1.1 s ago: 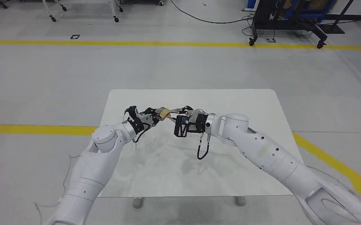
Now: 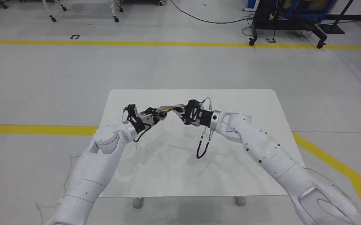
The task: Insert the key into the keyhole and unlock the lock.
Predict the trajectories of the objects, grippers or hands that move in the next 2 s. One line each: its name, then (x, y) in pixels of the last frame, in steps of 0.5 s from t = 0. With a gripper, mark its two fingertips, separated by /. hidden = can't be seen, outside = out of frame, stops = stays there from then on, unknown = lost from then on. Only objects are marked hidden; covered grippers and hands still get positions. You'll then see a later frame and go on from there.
brass padlock: (163, 111) (172, 118) (181, 128) (182, 134) (181, 133)
small key: (171, 109) (179, 120) (187, 133) (186, 139) (186, 139)
robot's left gripper: (165, 108)/(165, 108) (164, 108)/(164, 108) (182, 125)/(182, 125) (177, 133)/(185, 123) (146, 119)/(153, 99)
robot's right gripper: (172, 110)/(172, 109) (174, 109)/(176, 103) (197, 104)/(212, 75) (197, 104)/(212, 75) (201, 97)/(219, 66)

